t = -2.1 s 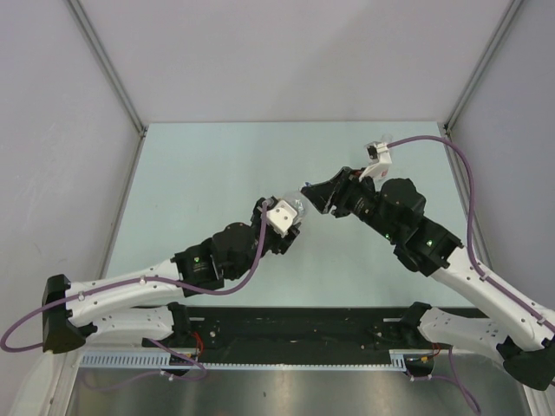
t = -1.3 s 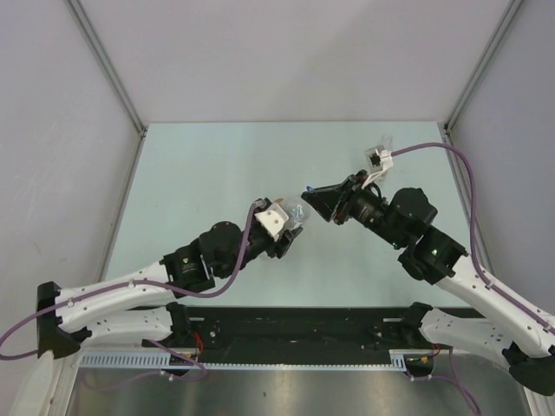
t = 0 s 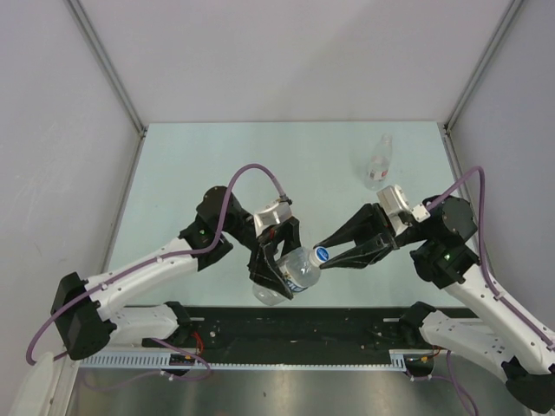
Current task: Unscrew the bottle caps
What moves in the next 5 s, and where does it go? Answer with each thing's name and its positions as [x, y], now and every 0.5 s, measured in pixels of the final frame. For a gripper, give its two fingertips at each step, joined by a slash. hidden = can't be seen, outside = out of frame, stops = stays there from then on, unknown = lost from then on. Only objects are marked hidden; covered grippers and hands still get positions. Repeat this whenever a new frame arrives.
clear water bottle with blue label: [288, 276] [294, 264] [300, 232] [300, 220] [297, 215] [296, 215] [296, 221] [295, 239] [293, 267] [293, 274] [293, 268]
blue and white bottle cap: [320, 255] [327, 242] [328, 208] [322, 193] [317, 187] [316, 187] [316, 192] [319, 209] [323, 245] [326, 254] [326, 246]
robot's left gripper: [311, 279]/[294, 296] [317, 262]/[306, 283] [311, 222]/[318, 244] [299, 207]/[315, 227] [293, 203]/[310, 220] [293, 204]/[311, 221] [294, 209]/[311, 227] [312, 232]/[314, 256] [317, 273]/[301, 293] [316, 287]/[295, 300] [317, 272]/[298, 287]
robot's right gripper: [316, 261]/[312, 249] [317, 262]/[308, 227] [324, 218]/[332, 191] [320, 184]/[335, 177] [313, 183]/[325, 181] [312, 184]/[317, 183] [310, 189]/[315, 187] [309, 215]/[309, 206] [315, 257]/[311, 245] [322, 270]/[315, 257] [322, 268]/[312, 237]

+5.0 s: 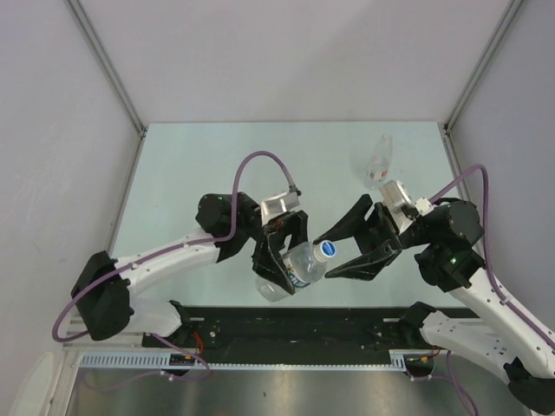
clear water bottle with blue label: [292, 271] [300, 241] [297, 213] [291, 203] [281, 203] [270, 208] [270, 215] [272, 220] [272, 222] [273, 223] [268, 222]
blue and white bottle cap: [326, 250] [330, 213] [325, 248] [337, 316] [341, 331] [341, 331] [341, 331] hidden hidden hidden hidden
robot's left gripper: [315, 275]/[296, 290] [322, 230]/[322, 252] [300, 203]/[313, 220] [290, 196]/[306, 212] [282, 193]/[299, 207] [269, 196]/[286, 210] [272, 206]/[288, 220] [273, 210]/[290, 225] [274, 213]/[290, 227] [274, 214]/[290, 228] [267, 210]/[284, 223]
robot's right gripper: [323, 270]/[312, 241] [324, 234]/[324, 203] [330, 204]/[340, 182] [327, 183]/[344, 174] [339, 189]/[359, 188] [320, 276]/[343, 272] [335, 316]/[361, 313] [324, 328]/[347, 324] [331, 332]/[350, 329] [335, 331]/[344, 330] [321, 274]/[330, 274]

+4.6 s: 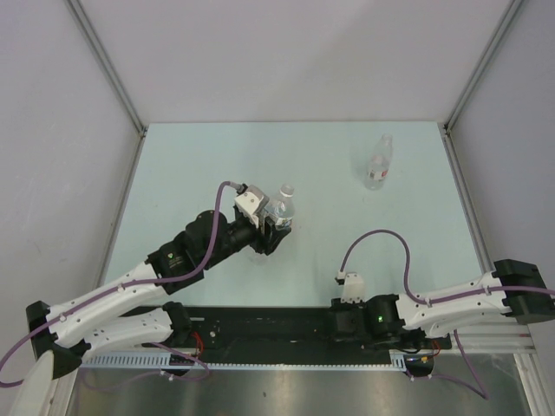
clear water bottle with blue label: [273, 223] [266, 221] [259, 220] [259, 220] [261, 222] [264, 222] [271, 221] [281, 229] [288, 237] stops
robot's left gripper: [274, 213]/[290, 228] [264, 208]/[280, 222] [260, 208]/[277, 222] [260, 210]/[277, 224] [262, 213]/[278, 227] [266, 214]/[282, 228] [275, 216]/[290, 231] [296, 224]/[301, 243] [301, 227]/[305, 245] [302, 229]/[307, 246] [298, 222]/[307, 249]
robot's right gripper: [335, 330]/[344, 329] [332, 245]/[340, 246] [356, 221]/[364, 224] [353, 214]/[361, 217] [345, 210]/[361, 215] [325, 196]/[346, 198] [319, 189]/[345, 188] [330, 176]/[347, 170] [300, 203]/[312, 190] [300, 212]/[308, 204] [301, 211]/[306, 207]

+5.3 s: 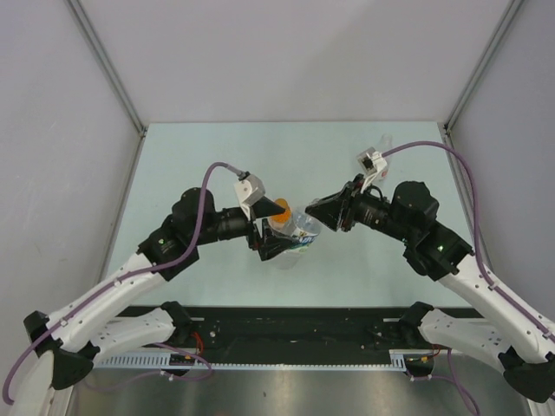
clear water bottle with blue label: [295, 236] [331, 192] [338, 168] [330, 169] [329, 170] [330, 170] [330, 170] [330, 170] [330, 170] hidden [330, 170]
robot's left gripper: [285, 211]/[298, 239] [251, 177]/[275, 205] [225, 174]/[257, 191] [214, 193]/[246, 205] [216, 197]/[248, 210] [219, 199]/[250, 212] [221, 199]/[252, 213] [221, 199]/[252, 213] [221, 200]/[252, 213] [218, 203]/[250, 211] [209, 205]/[240, 204]
robot's right gripper: [308, 206]/[314, 202] [346, 168]/[356, 167] [352, 145]/[362, 146] [332, 150]/[341, 151] [328, 152]/[337, 152] [327, 151]/[340, 151] [325, 156]/[345, 156] [324, 156]/[346, 157] [316, 159]/[345, 160] [291, 179]/[323, 175] [295, 197]/[328, 193]

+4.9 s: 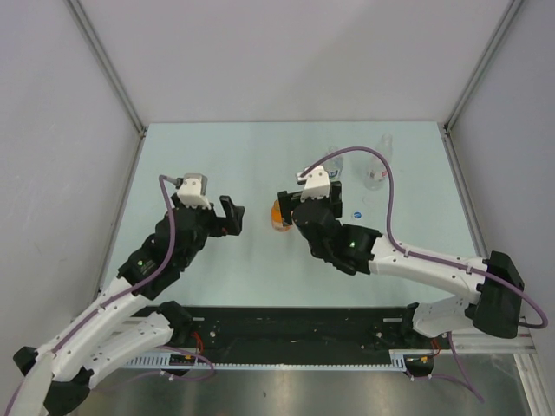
orange juice bottle: [281, 215] [281, 215] [281, 215] [281, 215] [279, 212] [280, 194] [291, 212] [290, 230] [286, 231] [284, 231] [284, 228]
robot's left gripper: [210, 205]/[242, 207] [203, 209]/[233, 205] [203, 216]/[232, 214] [206, 219]/[234, 218] [208, 222]/[236, 221] [227, 210]/[252, 217] [269, 206]/[278, 230] [292, 221]/[297, 249] [293, 221]/[298, 249] [292, 225]/[296, 251] [293, 227]/[296, 248]
robot's right gripper: [289, 199]/[323, 193] [274, 196]/[304, 187] [268, 206]/[295, 198] [266, 207]/[290, 201] [275, 206]/[285, 203] [282, 184]/[295, 181] [298, 198]/[307, 196] [296, 218]/[302, 214] [292, 219]/[297, 215] stops

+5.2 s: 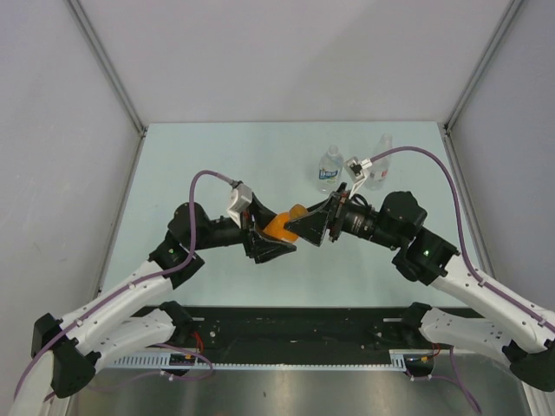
orange juice bottle: [284, 226] [284, 221] [275, 218] [274, 218] [277, 218] [286, 234] [290, 258] [290, 268] [291, 268] [291, 250] [283, 232]
robot's left gripper: [292, 225]/[296, 246] [289, 216]/[300, 237] [278, 209]/[295, 229] [276, 208]/[294, 228] [277, 210]/[294, 230] [302, 228]/[301, 253] [306, 265]/[290, 286] [304, 279]/[284, 296] [305, 270]/[290, 292] [303, 248]/[298, 273] [286, 222]/[292, 246]
robot's right gripper: [285, 224]/[297, 214] [292, 205]/[310, 201] [289, 197]/[305, 195] [282, 198]/[293, 197] [282, 200]/[292, 198] [292, 220]/[296, 207] [303, 260]/[298, 241] [306, 272]/[298, 253] [308, 274]/[299, 244] [311, 267]/[307, 231] [309, 243]/[316, 211]

